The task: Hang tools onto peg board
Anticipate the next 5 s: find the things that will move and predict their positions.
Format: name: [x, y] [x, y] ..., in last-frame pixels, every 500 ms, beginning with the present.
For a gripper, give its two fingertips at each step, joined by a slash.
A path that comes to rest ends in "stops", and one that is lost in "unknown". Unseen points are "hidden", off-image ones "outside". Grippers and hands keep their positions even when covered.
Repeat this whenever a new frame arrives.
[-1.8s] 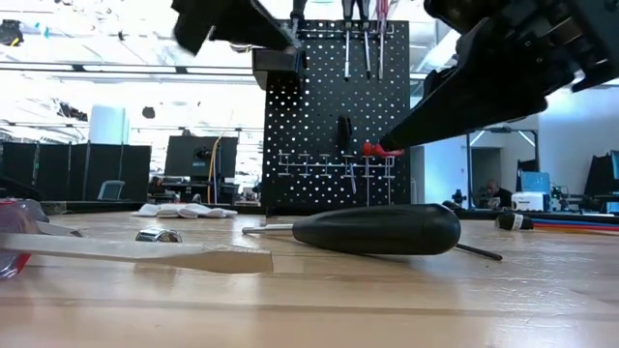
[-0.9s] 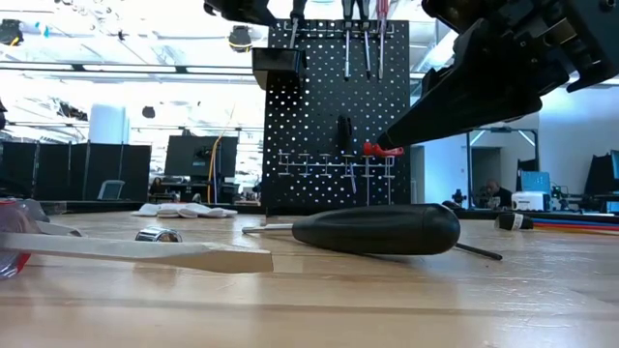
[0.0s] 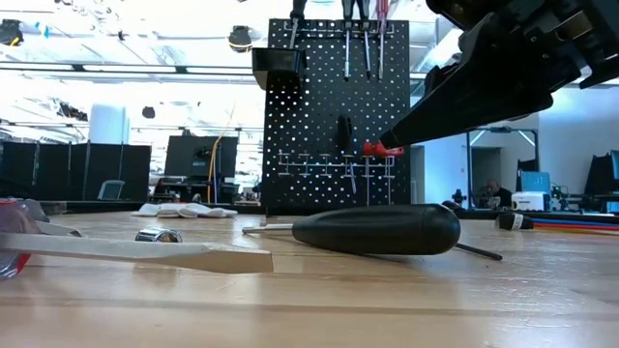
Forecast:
short chrome socket: [159, 238] [159, 238] [159, 238] [159, 238] [184, 238] [196, 238] [211, 209] [276, 96] hidden hidden hidden
robot's left gripper: outside [178, 102]/[150, 100] [206, 206]/[133, 210] [187, 242]/[128, 253] [204, 233]/[169, 240] [225, 254]/[179, 268] [194, 256]/[181, 259] [288, 82]/[286, 86] [288, 10]/[290, 11] [289, 38]/[292, 38] [270, 27]/[282, 27]
robot's right gripper: [396, 138]/[384, 144] [382, 127]/[373, 135] [381, 127]/[373, 135] [382, 126]/[373, 136] [384, 127]/[375, 136] [385, 129]/[376, 138] [384, 128]/[376, 137] [389, 126]/[379, 136] [402, 121]/[388, 133] [404, 124]/[389, 136] [405, 126]/[390, 137]

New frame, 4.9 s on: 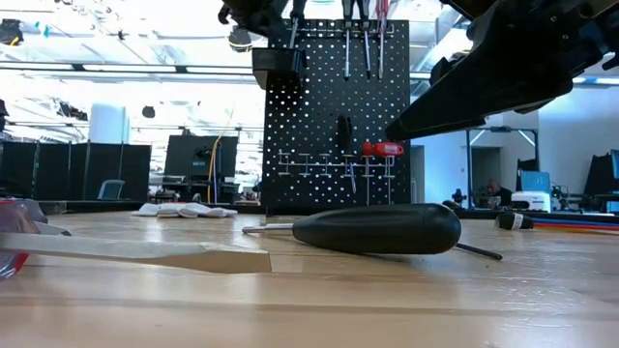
black-handled screwdriver: [356, 230] [356, 230] [356, 230] [356, 230] [358, 228] [350, 217] [320, 105] [300, 28] [297, 23] [309, 32] [329, 46]
robot's left gripper: [278, 36]/[288, 36] [231, 32]/[235, 30] [201, 107]/[190, 104] [307, 187]/[289, 194] [282, 255]/[265, 264] [300, 247]/[299, 248] [302, 117]/[302, 116] [293, 47]/[293, 46] [293, 47]/[293, 45] [293, 50]/[293, 47] [231, 133]/[230, 128]
robot's right gripper: [405, 126]/[390, 137] [415, 119]/[396, 131] outside outside outside outside [455, 63]/[448, 72] outside outside outside outside/[336, 1]

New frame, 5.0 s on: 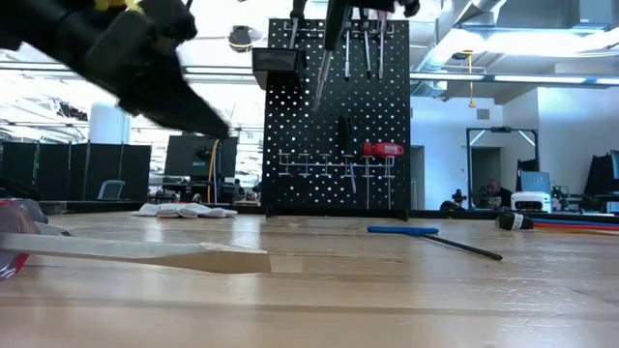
black-handled screwdriver: [329, 46] [334, 75] [336, 96] [333, 103] [331, 111] [329, 126] [326, 140] [325, 149] stops
blue T-handle hex key: [434, 240] [434, 240] [434, 240] [434, 240] [434, 240] [434, 240] [434, 240] [434, 240] [422, 239] [376, 239] [344, 238]
robot's left gripper: [231, 133]/[230, 128] [223, 155]/[223, 154] [223, 155]/[224, 153] [224, 154]/[224, 152] [224, 154]/[225, 152] [223, 154]/[224, 153] [223, 154]/[224, 153] [222, 153]/[222, 151] [228, 145]/[228, 141] [237, 130]/[237, 127] [246, 113]/[241, 110]
robot's right gripper: outside/[336, 1] [327, 47]/[334, 50] [332, 69]/[339, 72] [324, 77]/[332, 80] [320, 88]/[328, 90] [314, 111]/[325, 113] [317, 71]/[332, 77] [374, 130]/[369, 129] [411, 253]/[406, 247] [390, 249]/[390, 249] [346, 186]/[346, 187]

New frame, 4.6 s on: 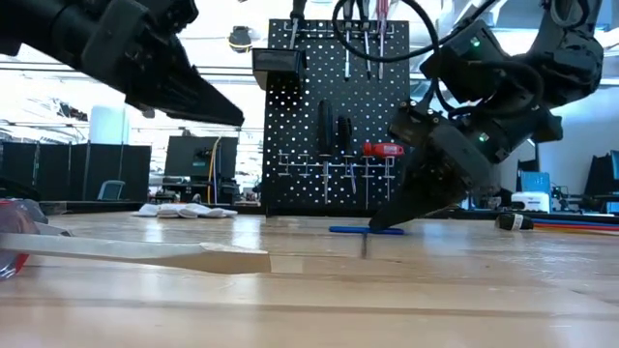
blue T-handle hex key: [366, 239] [339, 238] [315, 237] [294, 235] [273, 234] [265, 233] [261, 232] stops
robot's left gripper: [243, 121]/[241, 117] [245, 112]/[239, 109] [277, 134]/[270, 142] [274, 144]/[267, 153] [264, 158]/[257, 168] [239, 212]/[234, 220] [239, 222]/[236, 225] [242, 221]/[241, 223] [254, 212]/[254, 214] [286, 214]/[288, 218] [274, 263]/[274, 264]
robot's right gripper: [380, 240]/[380, 240] [343, 178]/[343, 178] [336, 199]/[327, 194] [337, 268]/[329, 263] [317, 258]/[317, 258] [310, 248]/[310, 248] [296, 230]/[296, 230] [291, 223]/[291, 223] [289, 184]/[289, 184] [335, 182]/[330, 185] [393, 189]/[378, 191]

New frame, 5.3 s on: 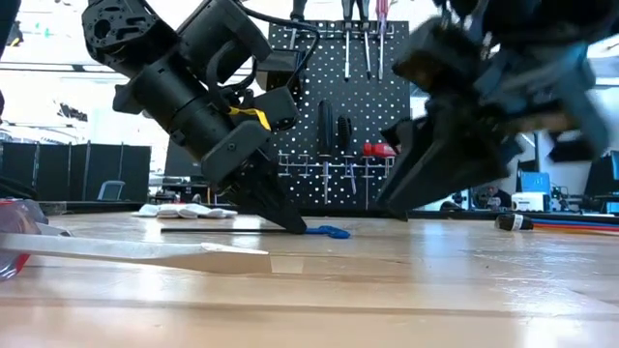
blue T-handle hex key: [259, 231] [244, 231] [241, 232] [245, 232] [239, 211] [234, 217] [230, 231] [231, 234] [231, 234] [235, 234] [236, 232]
robot's left gripper: [276, 253]/[276, 253] [286, 224]/[286, 224] [266, 241]/[264, 244] [255, 266]/[255, 267] [267, 216]/[266, 216] [274, 201]/[274, 201] [258, 231]/[254, 234] [266, 234]/[266, 234] [269, 215]/[265, 219] [257, 255]/[257, 255] [263, 246]/[263, 246]
robot's right gripper: [391, 209]/[379, 207] [358, 220]/[354, 219] [351, 239]/[347, 237] [350, 237]/[346, 236] [353, 238]/[343, 234] [337, 215]/[328, 213] [336, 212]/[327, 211] [337, 213]/[328, 212] [336, 212]/[327, 211] [335, 211]/[326, 211] [364, 230]/[339, 211]

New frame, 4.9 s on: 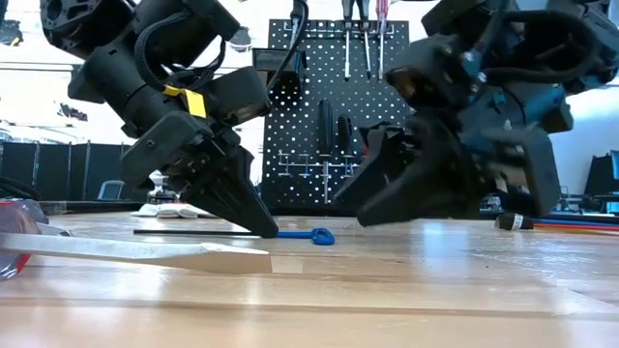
blue T-handle hex key: [238, 234] [232, 229] [231, 233] [231, 233] [229, 233] [223, 234] [224, 234] [223, 234] [211, 233] [209, 231] [201, 192]
robot's left gripper: [261, 249]/[261, 249] [271, 210]/[271, 210] [268, 184]/[268, 184] [241, 217]/[236, 219] [239, 225]/[234, 229] [264, 202]/[257, 204] [242, 266]/[240, 268] [243, 247]/[243, 247] [248, 236]/[248, 236] [248, 233]/[248, 233] [240, 195]/[240, 195]
robot's right gripper: [359, 222]/[336, 207] [343, 239]/[326, 223] [334, 228]/[320, 216] [335, 229]/[320, 217] [334, 228]/[321, 217] [332, 226]/[319, 216] [316, 194]/[309, 196] [314, 155]/[311, 155] [326, 182]/[316, 176] [323, 183]/[318, 179] [333, 207]/[329, 202]

